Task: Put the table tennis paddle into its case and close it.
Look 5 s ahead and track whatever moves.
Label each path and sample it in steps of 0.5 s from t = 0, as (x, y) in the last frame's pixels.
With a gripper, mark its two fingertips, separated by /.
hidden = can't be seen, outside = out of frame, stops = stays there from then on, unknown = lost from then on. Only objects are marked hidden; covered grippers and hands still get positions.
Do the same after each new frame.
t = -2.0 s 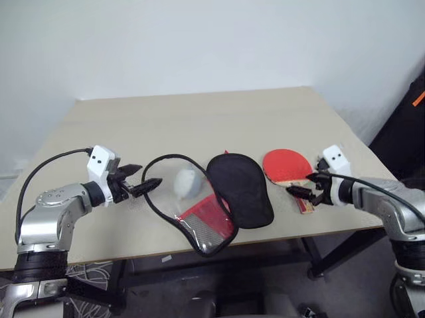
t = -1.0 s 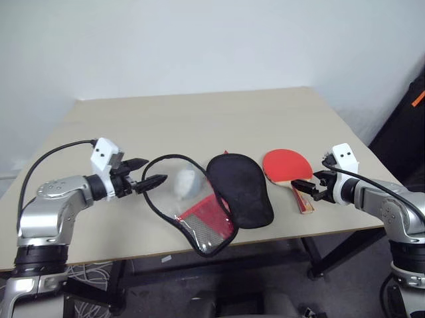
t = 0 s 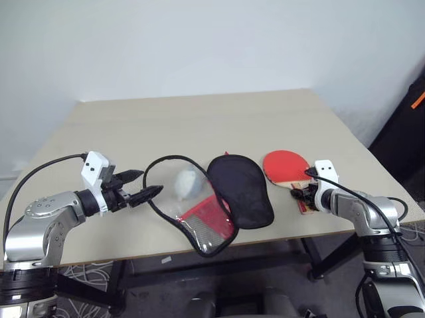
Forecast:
red table tennis paddle: (290, 175) (287, 167) (245, 168) (234, 178) (235, 180) (235, 182) (235, 182) (236, 182) (238, 182) (240, 182) (245, 183)
red and black paddle case: (211, 198) (211, 198) (211, 198) (211, 198) (212, 198) (212, 198) (212, 198) (218, 195) (240, 187) (244, 192) (249, 192)
white and blue plush zipper charm: (188, 184) (188, 184) (188, 184) (188, 184) (188, 184) (189, 184) (189, 184) (189, 184) (190, 183) (191, 182) (197, 182)
left gripper: (163, 187)/(144, 172) (163, 187)/(143, 172) (165, 187)/(145, 172) (164, 187)/(145, 173) (164, 189)/(145, 174) (159, 187)/(140, 172) (141, 195)/(124, 188) (178, 198)/(170, 195) (232, 183)/(227, 180) (239, 199)/(235, 196) (235, 223)/(232, 219)
right gripper: (290, 192)/(303, 188) (289, 184)/(299, 180) (251, 187)/(261, 183) (240, 197)/(250, 193) (240, 199)/(251, 193) (238, 197)/(253, 191) (248, 178)/(264, 174) (259, 176)/(274, 171) (288, 182)/(300, 170) (289, 187)/(299, 172) (283, 190)/(293, 176)

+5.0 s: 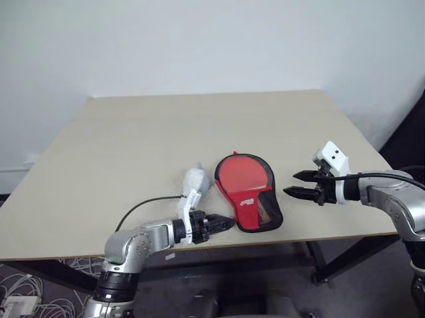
red table tennis paddle: (245, 183) (247, 184) (248, 183) (247, 184) (258, 201) (255, 211) stops
red and black paddle case: (249, 192) (251, 193) (252, 192) (252, 193) (262, 211) (257, 223) stops
white and blue plush zipper charm: (197, 182) (199, 182) (199, 182) (199, 182) (203, 186) (201, 186) (200, 186) (200, 186) (200, 186) (201, 187) (205, 188)
left gripper: (235, 223)/(232, 219) (250, 219)/(247, 217) (255, 217)/(252, 214) (248, 219)/(245, 217) (264, 244)/(260, 240) (251, 255)/(248, 251) (229, 224)/(225, 220) (195, 183)/(191, 180) (183, 178)/(179, 176) (199, 176)/(186, 172) (204, 183)/(189, 180)
right gripper: (283, 190)/(293, 176) (276, 190)/(287, 176) (274, 189)/(285, 176) (273, 187)/(284, 174) (271, 190)/(282, 176) (264, 191)/(275, 177) (250, 190)/(260, 176) (230, 193)/(240, 179) (235, 200)/(238, 197) stops

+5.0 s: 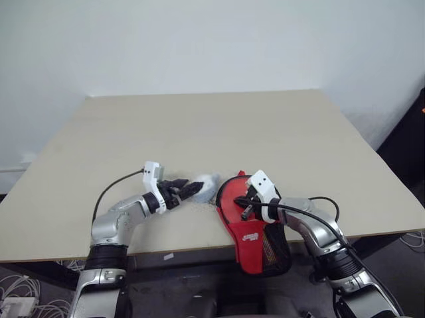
white and blue plush zipper charm: (205, 188) (204, 184) (203, 179) (223, 162) (246, 155) (248, 170) (250, 185) (246, 190) (238, 189) (236, 188) (234, 182)
left gripper: (204, 183)/(189, 180) (206, 180)/(195, 177) (204, 174)/(196, 173) (224, 159)/(217, 157) (248, 153)/(241, 149) (253, 167)/(247, 160) (259, 182)/(253, 171) (258, 177)/(253, 169) (243, 176)/(239, 172) (226, 200)/(223, 196) (224, 212)/(221, 208)
right gripper: (233, 201)/(236, 198) (233, 202)/(236, 200) (233, 204)/(236, 201) (233, 204)/(236, 201) (234, 206)/(238, 202) (240, 215)/(247, 201) (247, 223)/(256, 200) (254, 209)/(265, 187) (251, 199)/(263, 178) (242, 202)/(251, 180) (238, 186)/(247, 171)

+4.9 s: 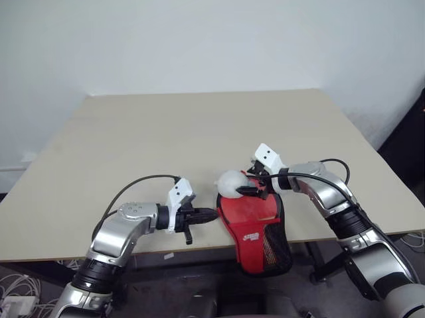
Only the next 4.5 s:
white and blue plush zipper charm: (233, 184) (238, 174) (239, 165) (256, 164) (288, 178) (310, 206) (321, 241) (319, 278) (312, 310) (292, 258)
left gripper: (219, 215)/(216, 211) (244, 199)/(240, 196) (251, 203)/(248, 199) (251, 202)/(248, 199) (251, 203)/(248, 200) (254, 205)/(252, 201) (256, 205)/(253, 201) (256, 203)/(254, 200) (255, 202)/(252, 199) (244, 189)/(234, 171)
right gripper: (236, 189)/(246, 172) (245, 174)/(248, 170) (246, 167)/(249, 162) (262, 164)/(266, 160) (296, 180)/(299, 176) (320, 209)/(325, 205) (336, 245)/(340, 237) (339, 284)/(335, 270) (325, 317)/(333, 311) (299, 215)/(309, 255)

